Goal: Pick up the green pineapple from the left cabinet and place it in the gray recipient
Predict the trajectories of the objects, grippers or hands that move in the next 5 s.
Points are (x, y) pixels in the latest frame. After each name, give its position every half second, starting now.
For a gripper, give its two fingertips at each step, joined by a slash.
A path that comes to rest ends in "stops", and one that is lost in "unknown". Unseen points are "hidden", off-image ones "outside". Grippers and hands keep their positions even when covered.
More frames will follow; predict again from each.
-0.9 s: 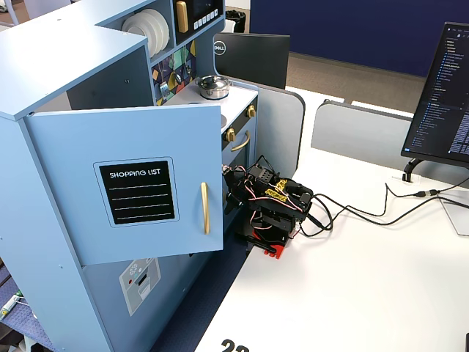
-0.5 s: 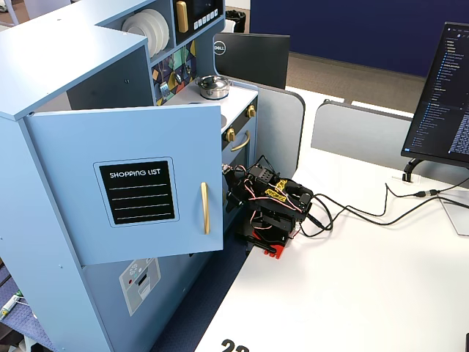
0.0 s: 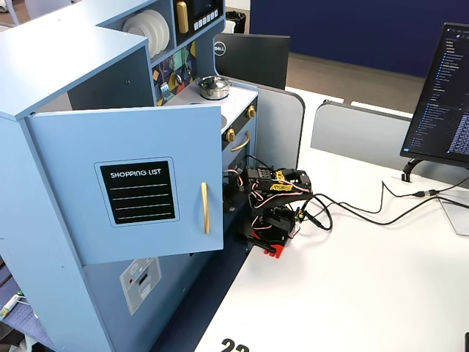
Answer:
green toy pineapple: hidden hidden hidden hidden hidden hidden hidden (208, 98) (175, 102) hidden hidden
black robot gripper: (214, 222)/(210, 218) (202, 215)/(197, 205) (189, 208)/(183, 193) (178, 203)/(174, 192) (170, 199)/(168, 192) (170, 191)/(168, 185) (189, 169)/(188, 163) (207, 102)/(205, 98) (173, 109)/(177, 105) (165, 124)/(175, 117) (185, 143)/(193, 136)

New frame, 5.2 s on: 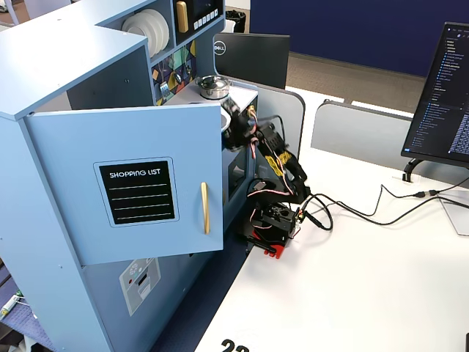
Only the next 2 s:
black robot gripper: (201, 152)/(205, 145) (217, 213)/(215, 210) (227, 217)/(225, 215) (227, 213)/(225, 211) (226, 213)/(224, 210)

